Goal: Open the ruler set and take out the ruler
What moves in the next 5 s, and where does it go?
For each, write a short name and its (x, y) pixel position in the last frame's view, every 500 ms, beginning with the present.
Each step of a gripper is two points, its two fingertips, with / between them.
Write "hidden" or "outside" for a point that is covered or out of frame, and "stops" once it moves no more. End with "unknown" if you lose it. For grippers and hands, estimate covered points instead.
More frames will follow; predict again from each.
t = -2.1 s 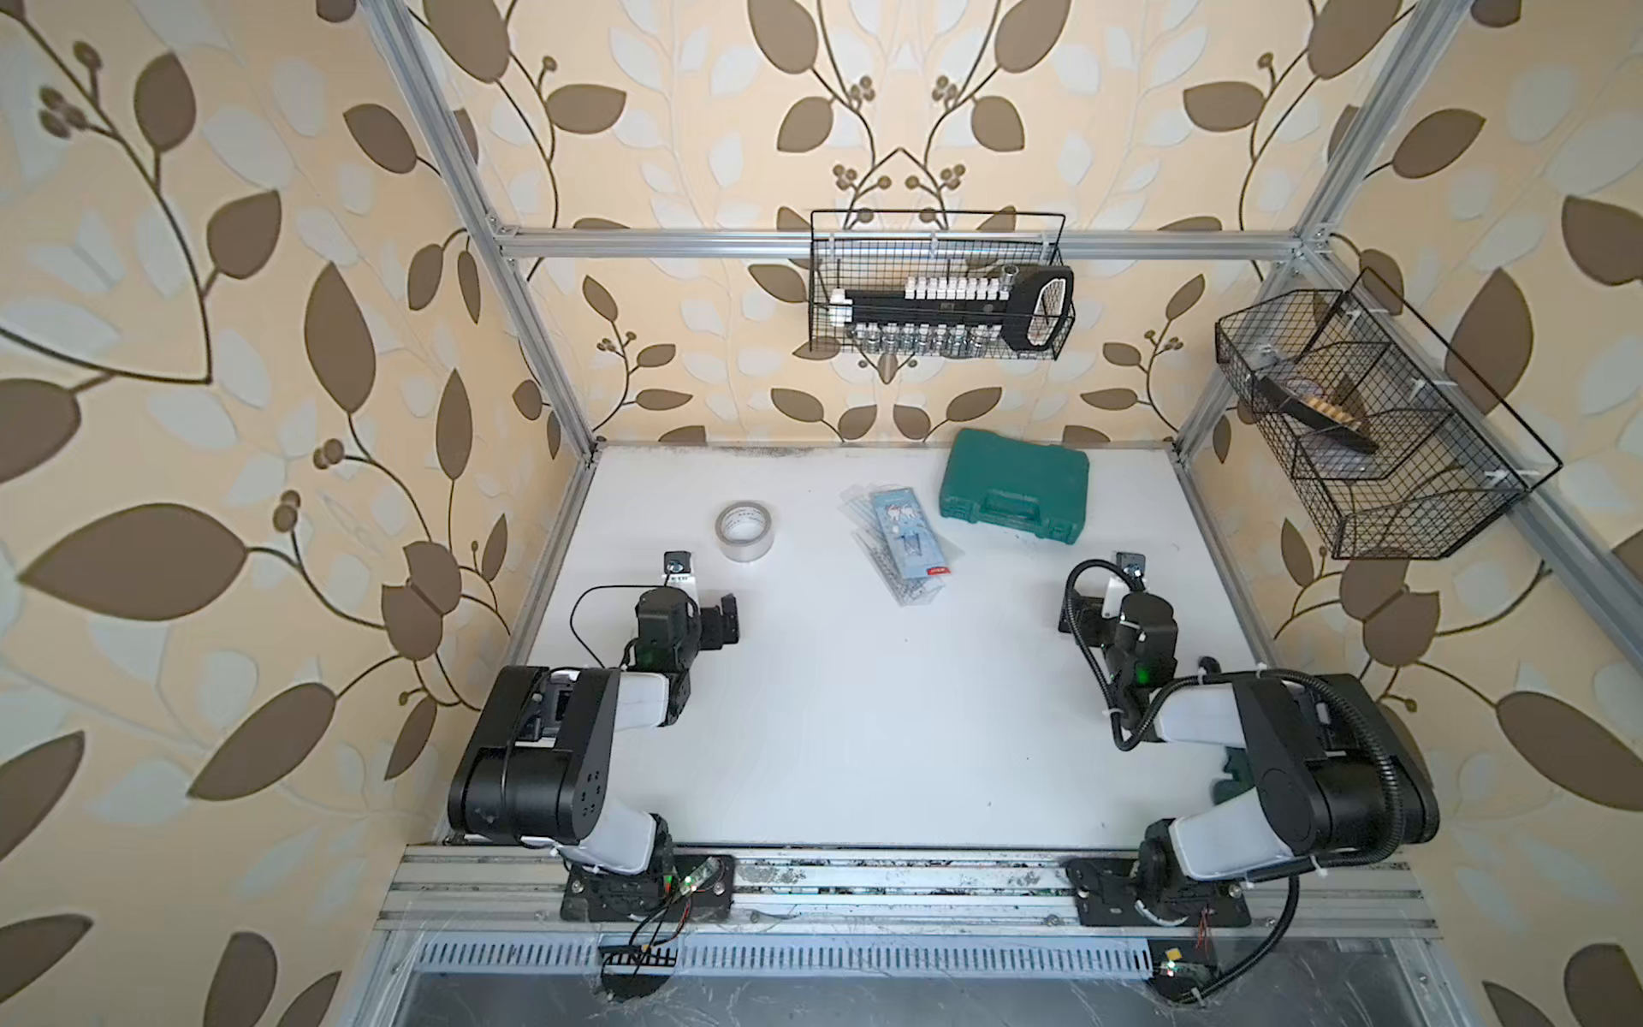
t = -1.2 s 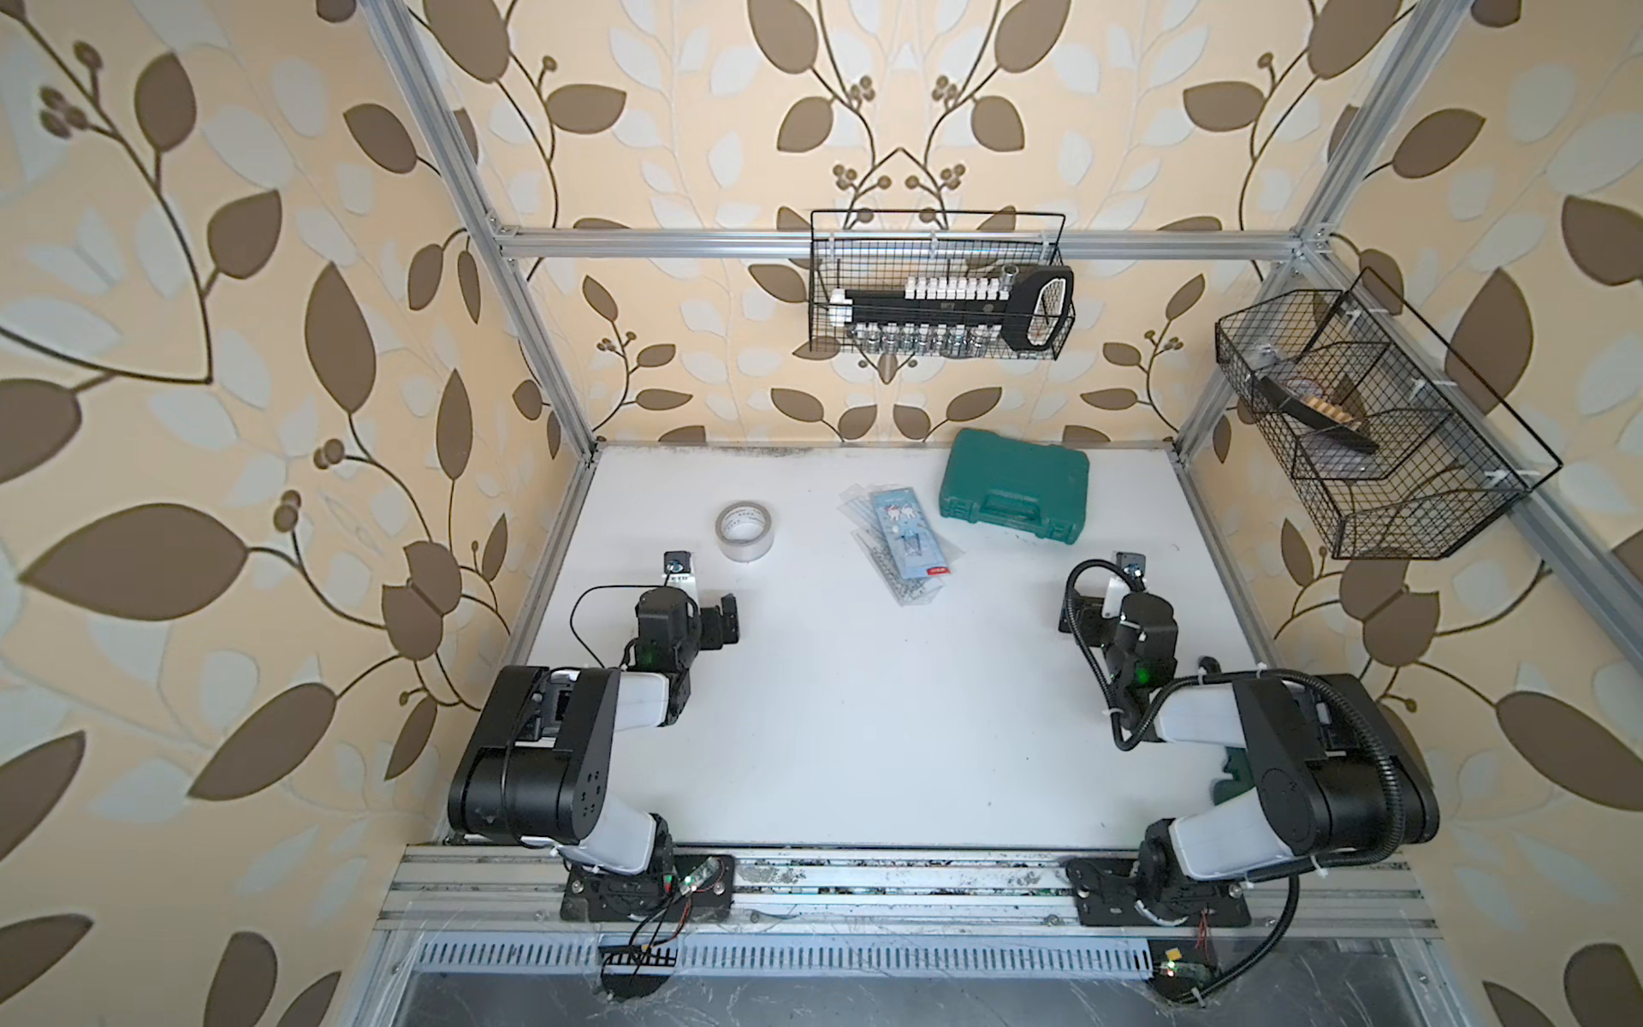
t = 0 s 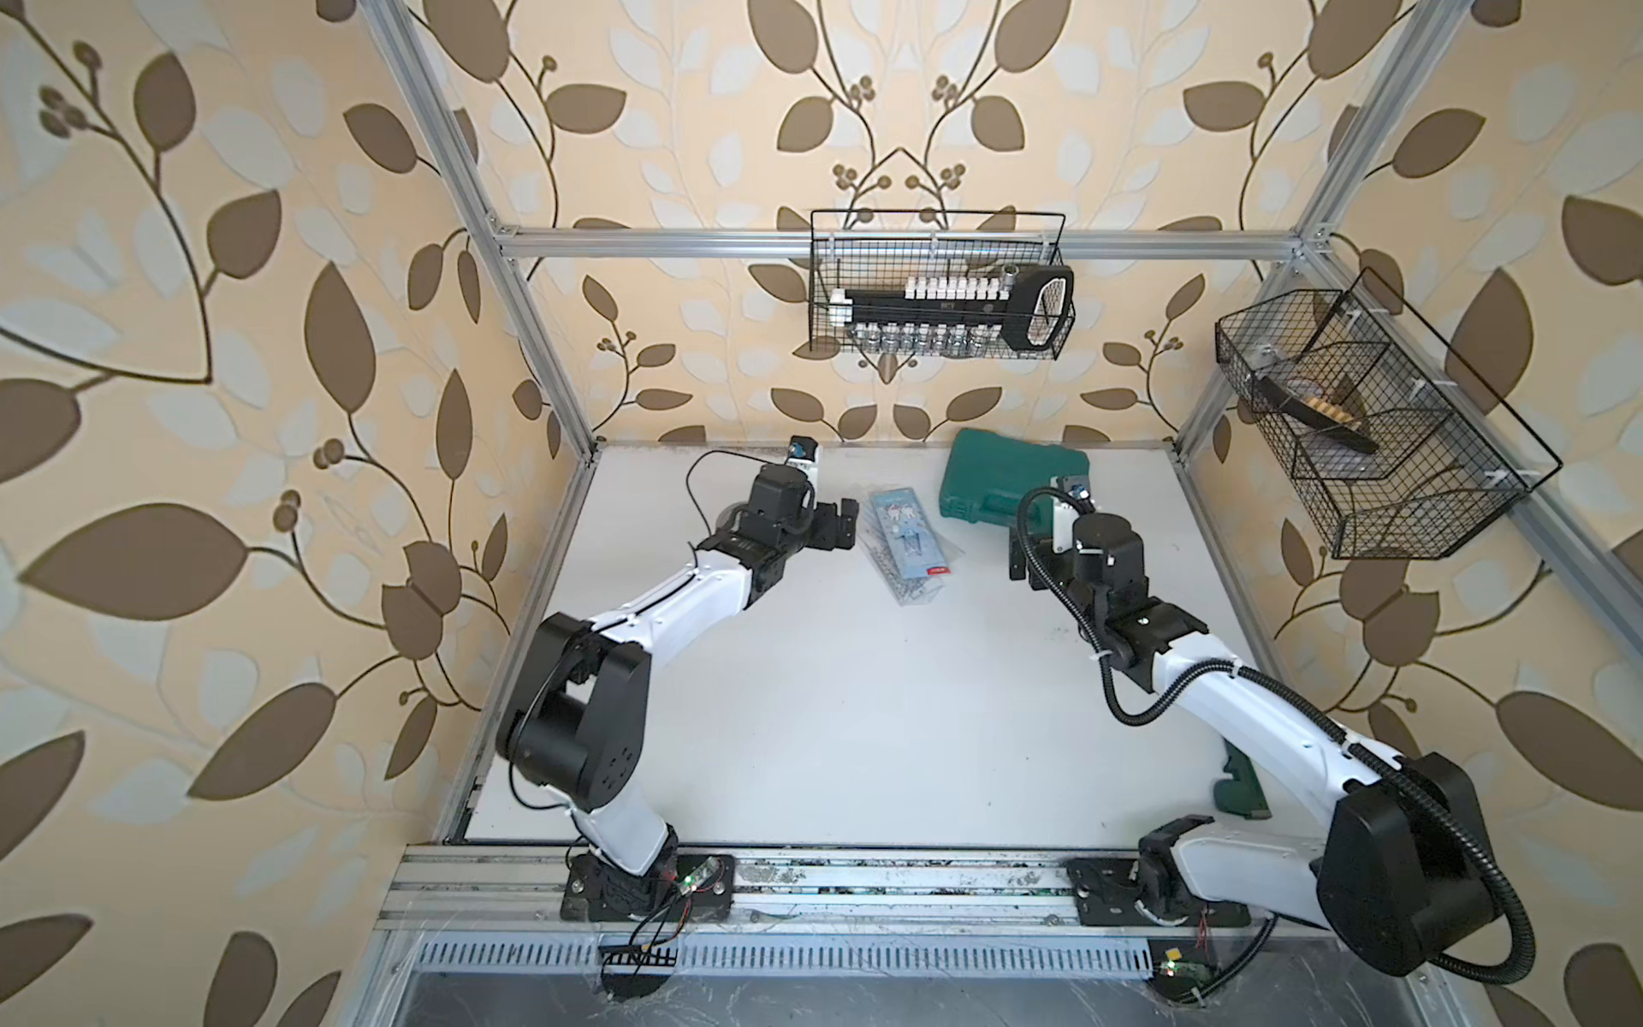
blue ruler set pouch: (909, 534) (914, 534) (917, 533) (919, 532) (922, 531) (920, 516) (919, 501) (911, 511) (916, 524) stops
robot's left gripper: (798, 500)/(857, 509) (869, 542)/(922, 543) (893, 574)/(927, 561) (902, 571)/(928, 557) (913, 567)/(926, 559) (919, 563)/(921, 562) (917, 539)/(919, 539) (895, 559)/(897, 560) (885, 585)/(887, 586) stops
robot's right gripper: (1015, 532)/(1082, 524) (1006, 550)/(1071, 538) (1005, 549)/(1070, 538) (1006, 548)/(1070, 536) (1005, 547)/(1070, 536) (1005, 548)/(1069, 536) (982, 563)/(1042, 546) (952, 568)/(996, 546) (939, 554)/(957, 536) (916, 544)/(924, 531) (915, 539)/(916, 537)

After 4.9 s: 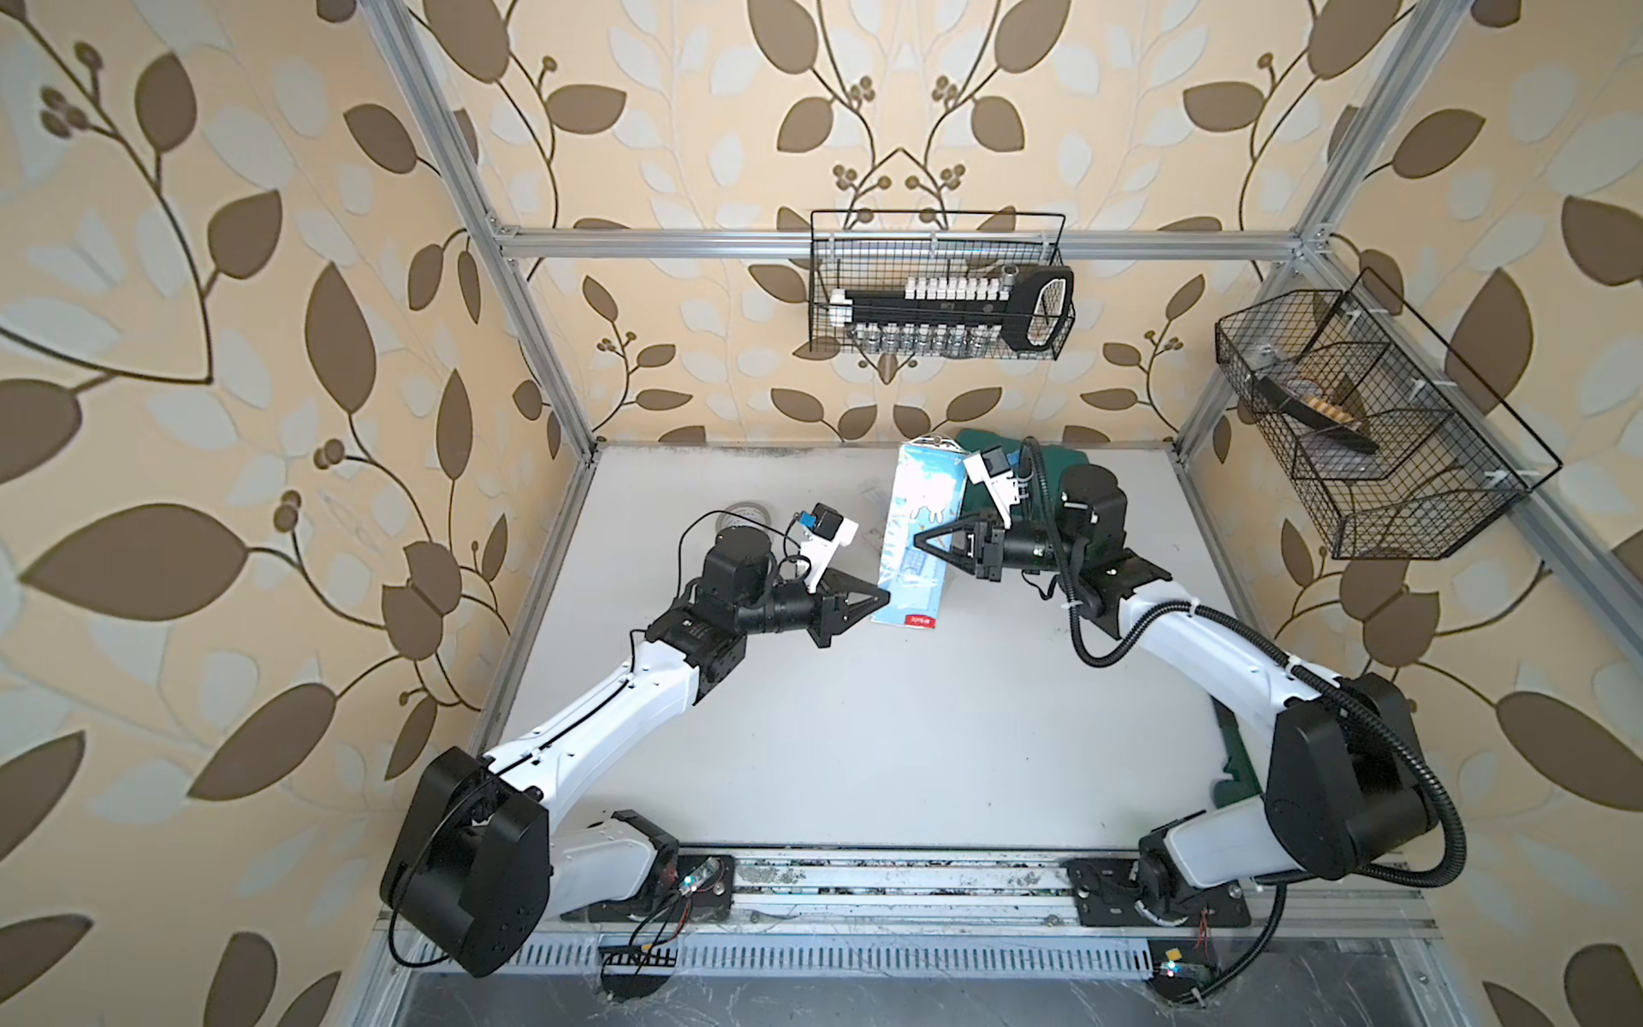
robot's left gripper: (888, 596)/(889, 597) (858, 572)/(896, 596) (839, 533)/(896, 566) (862, 529)/(918, 566) (859, 514)/(907, 542) (882, 522)/(905, 537) (878, 527)/(882, 529) (866, 519)/(887, 530) (878, 527)/(883, 530) stops

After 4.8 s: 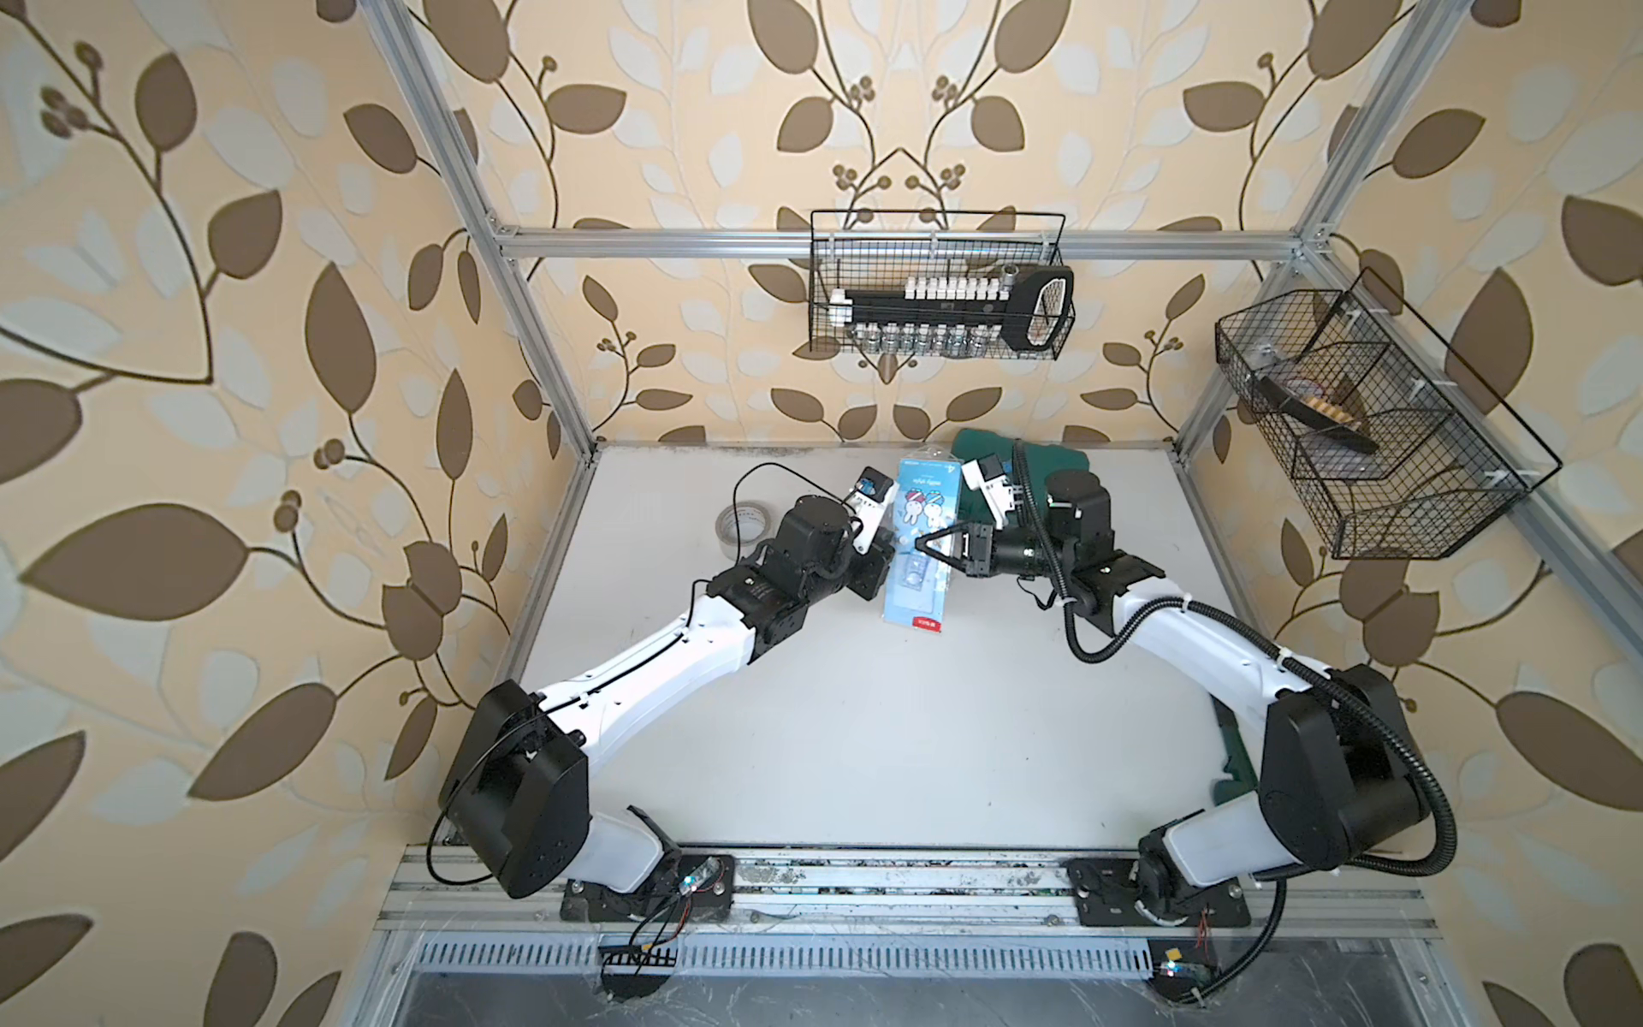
blue ruler set pouch: (922, 544) (921, 548) (906, 564) (881, 571) (864, 585) (858, 609) (852, 624) (854, 626) (857, 634) stops
robot's left gripper: (887, 535)/(890, 537) (881, 544)/(883, 545) (880, 554)/(881, 555) (869, 561)/(871, 562) (855, 577)/(857, 577) (849, 594)/(851, 593) (847, 600)/(849, 600) stops
robot's right gripper: (918, 543)/(918, 543) (920, 542)/(923, 542) (916, 539)/(924, 540) (925, 546)/(950, 548) (926, 562)/(934, 562) (868, 589)/(868, 589) (856, 596)/(857, 596) (865, 602)/(865, 602) stops

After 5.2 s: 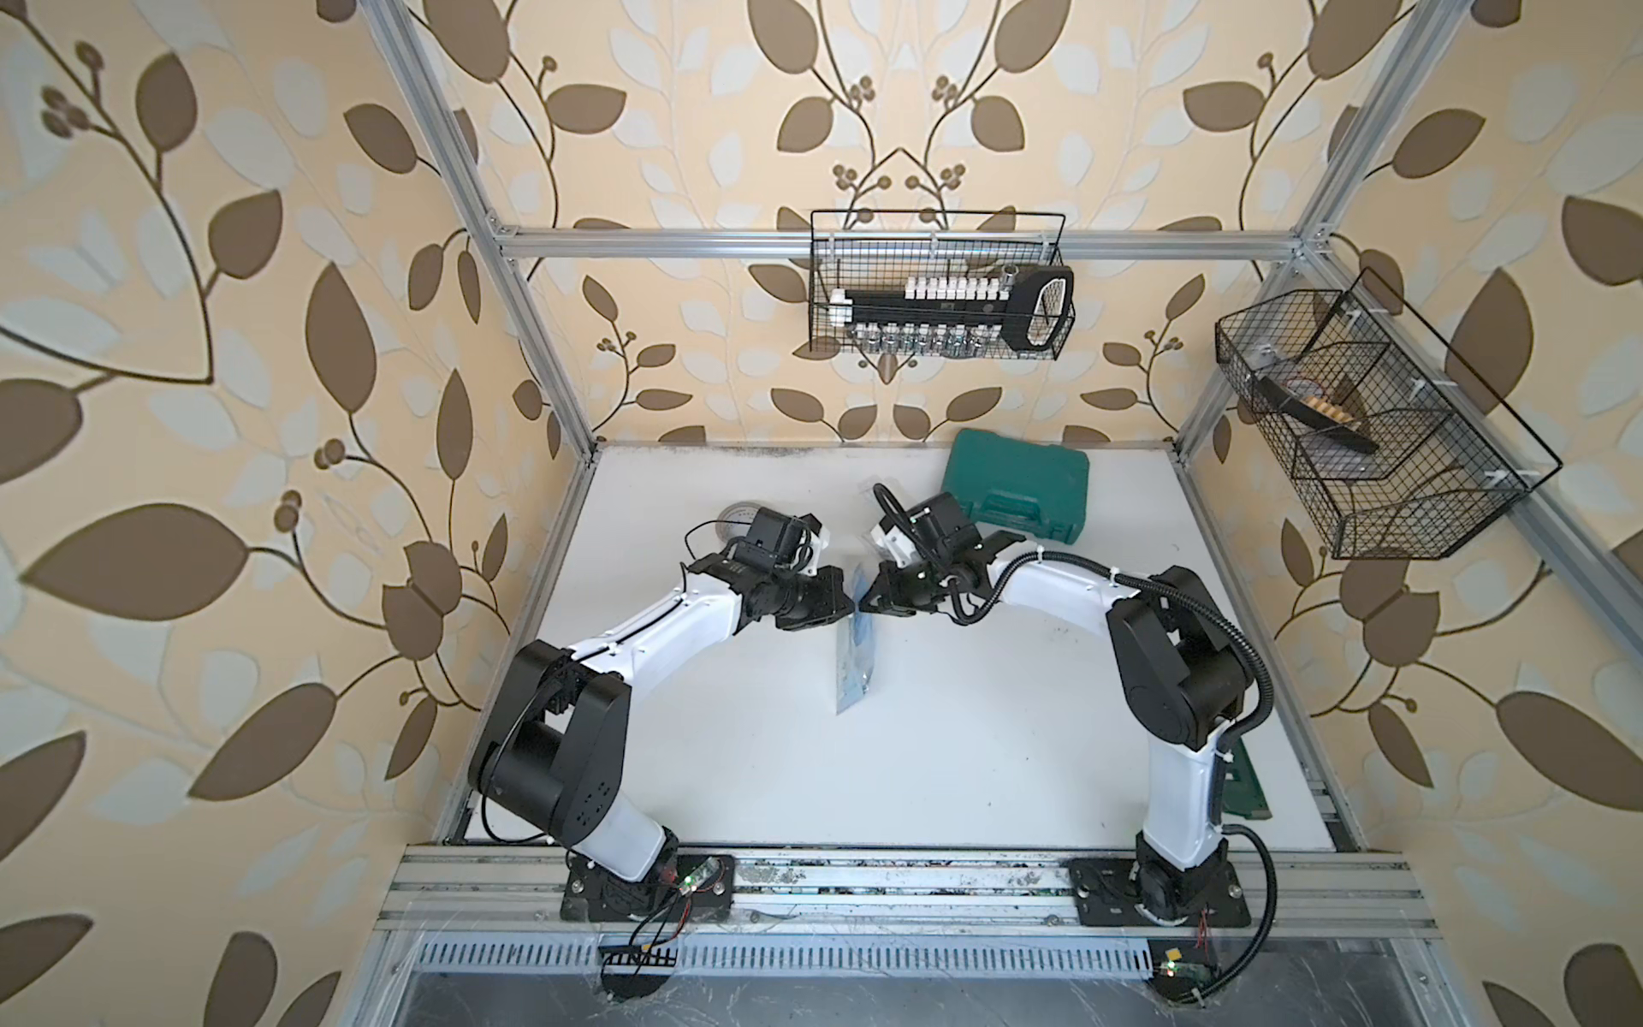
blue ruler set pouch: (855, 642) (855, 642) (851, 650) (850, 654) (842, 658) (832, 662) stops
clear narrow triangle ruler: hidden hidden (865, 632) (882, 617) (899, 622) (916, 632) (916, 632) (916, 632) (916, 641) stops
robot's right gripper: (861, 606)/(862, 606) (861, 606)/(862, 607) (869, 607)/(869, 607) (881, 588)/(882, 588) (930, 577)/(931, 577) (988, 601)/(988, 602) (923, 607)/(925, 607) (901, 597)/(902, 597) (909, 605)/(911, 604) (925, 624)/(927, 624) (874, 609)/(875, 609)

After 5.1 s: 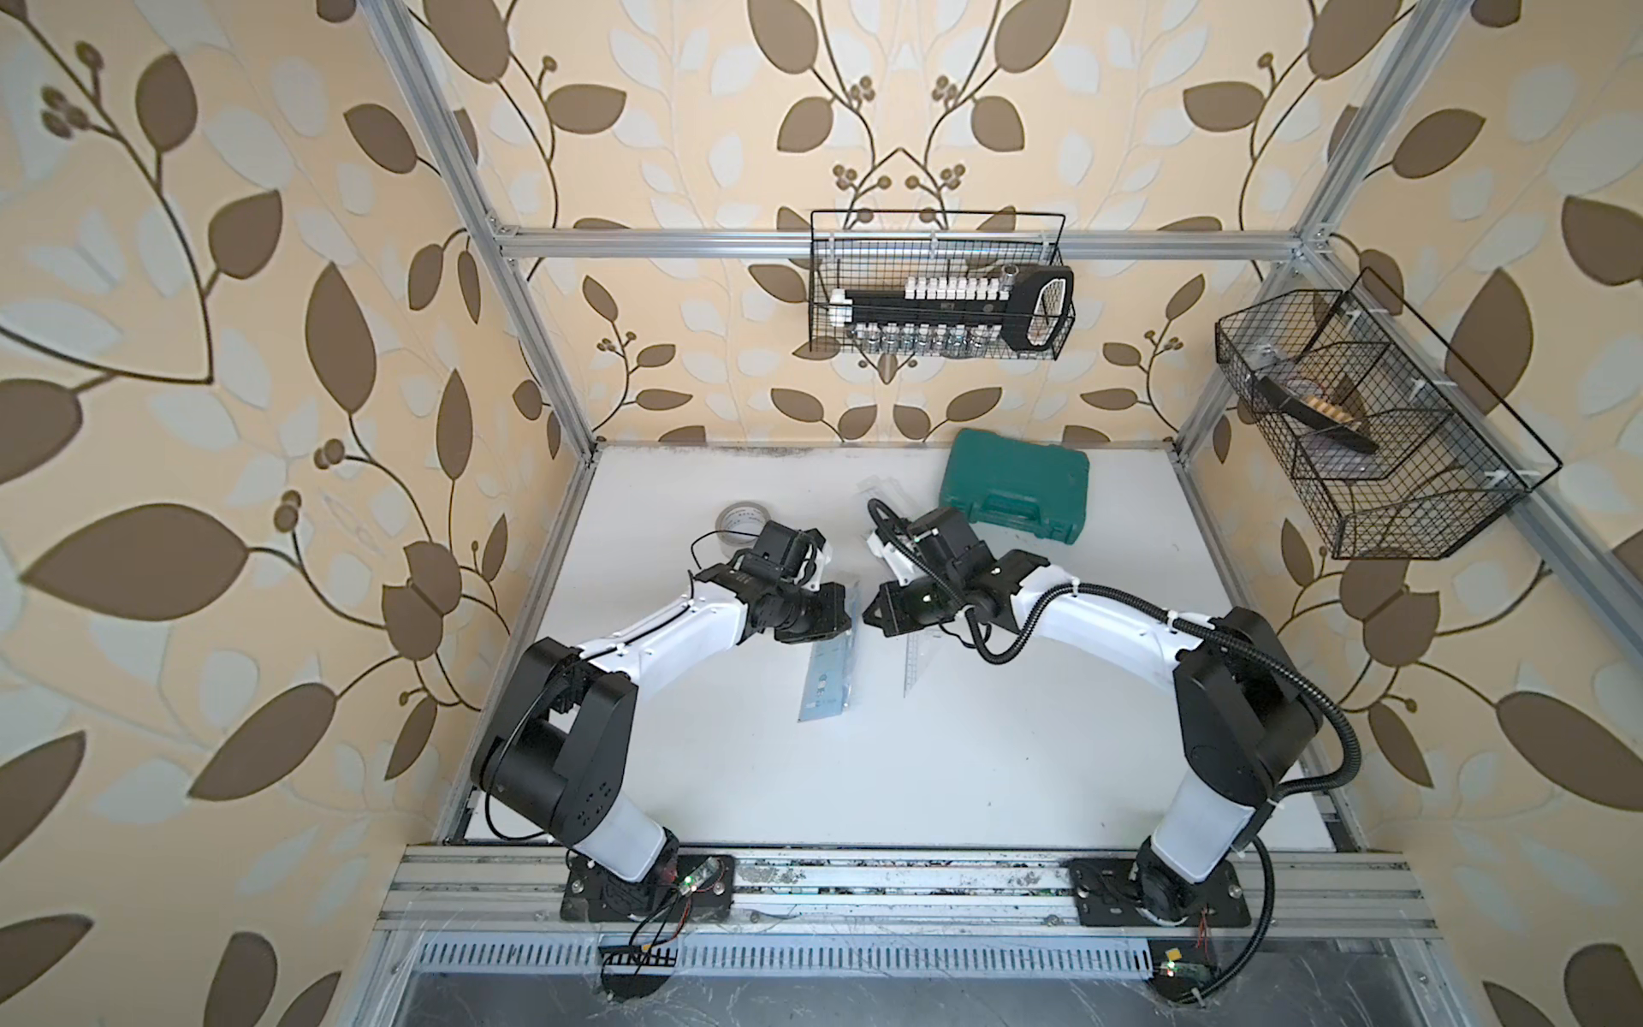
robot's right gripper: (866, 618)/(866, 618) (844, 638)/(845, 638) (850, 631)/(851, 631) (861, 620)/(861, 620) (856, 632)/(856, 632) (854, 627)/(861, 628) (852, 628)/(861, 629) (855, 633)/(860, 634) (858, 629)/(859, 629) (873, 609)/(873, 609) (905, 594)/(906, 594)

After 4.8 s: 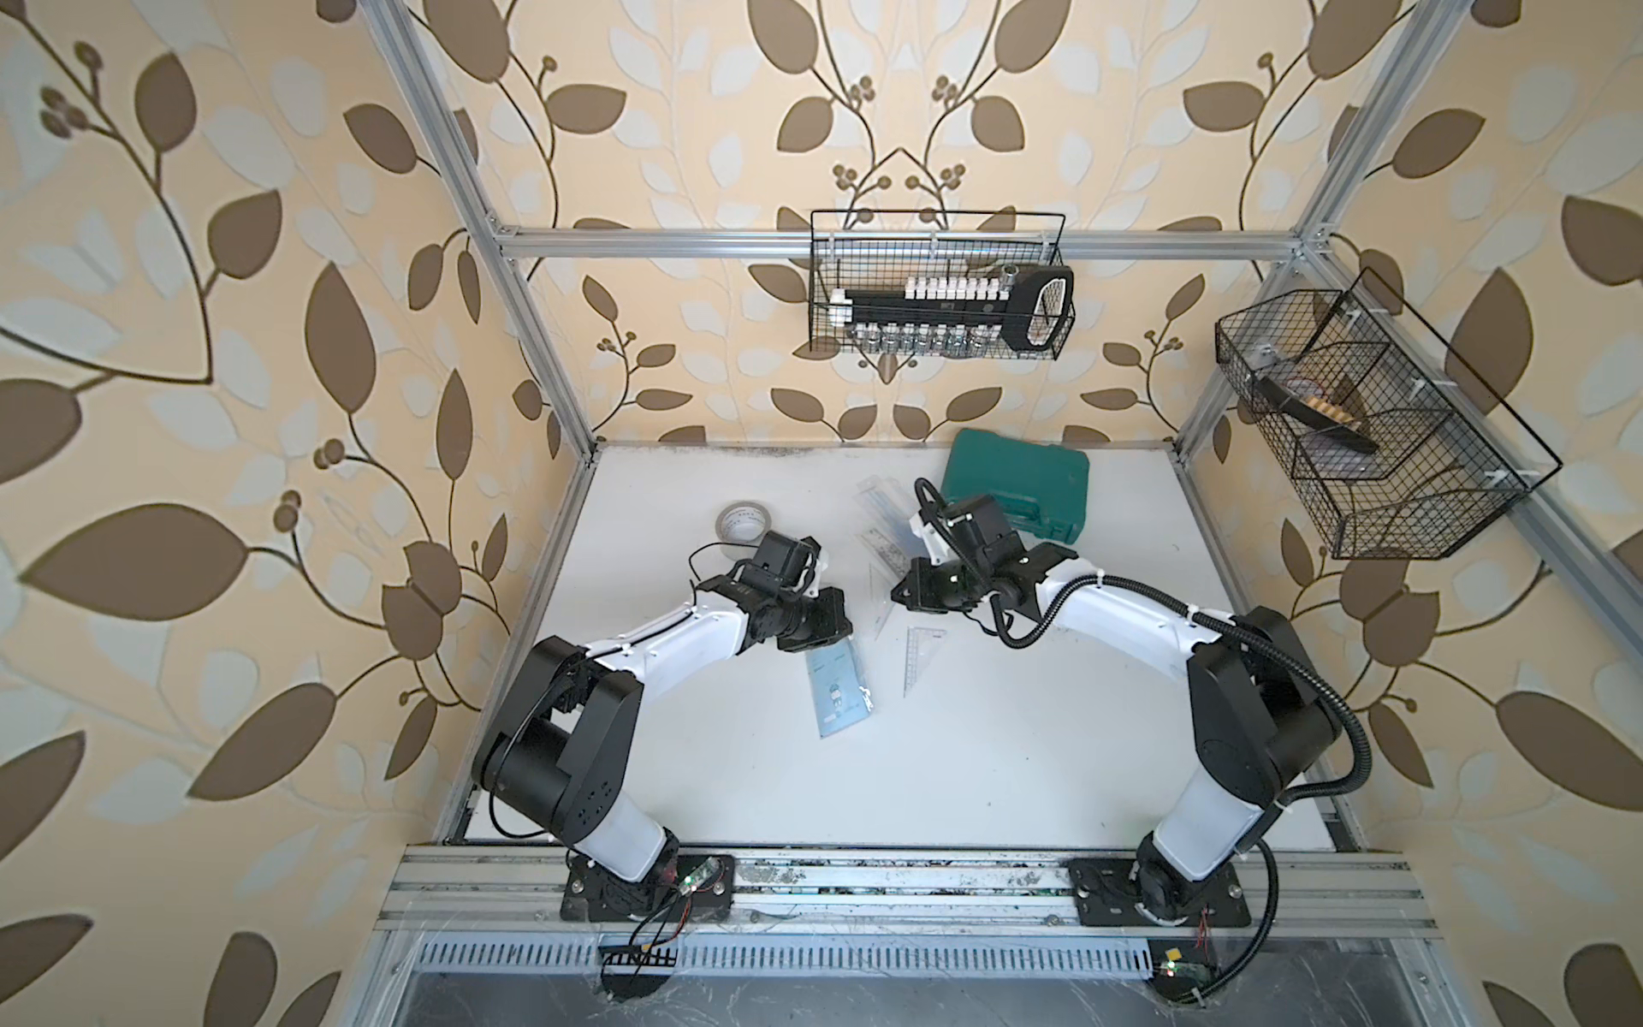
clear wide triangle ruler: (886, 614) (886, 627) (873, 650) (873, 650) (873, 652) (873, 652) (873, 652) (873, 652) hidden hidden hidden
robot's left gripper: (849, 629)/(851, 629) (820, 623)/(822, 623) (810, 629)/(812, 629) (812, 629)/(815, 629) (820, 628)/(823, 628) (830, 626)/(832, 626) (834, 628)/(836, 628) (829, 640)/(831, 640) (827, 643)/(829, 642) (822, 651)/(824, 651) (819, 655)/(822, 655)
robot's right gripper: (894, 595)/(894, 595) (897, 617)/(898, 617) (884, 636)/(885, 636) (887, 634)/(896, 636) (881, 629)/(884, 629) (847, 627)/(847, 627) (842, 639)/(843, 639) (839, 650)/(845, 650) (847, 667)/(853, 667) (831, 674)/(831, 674) (820, 683)/(820, 683)

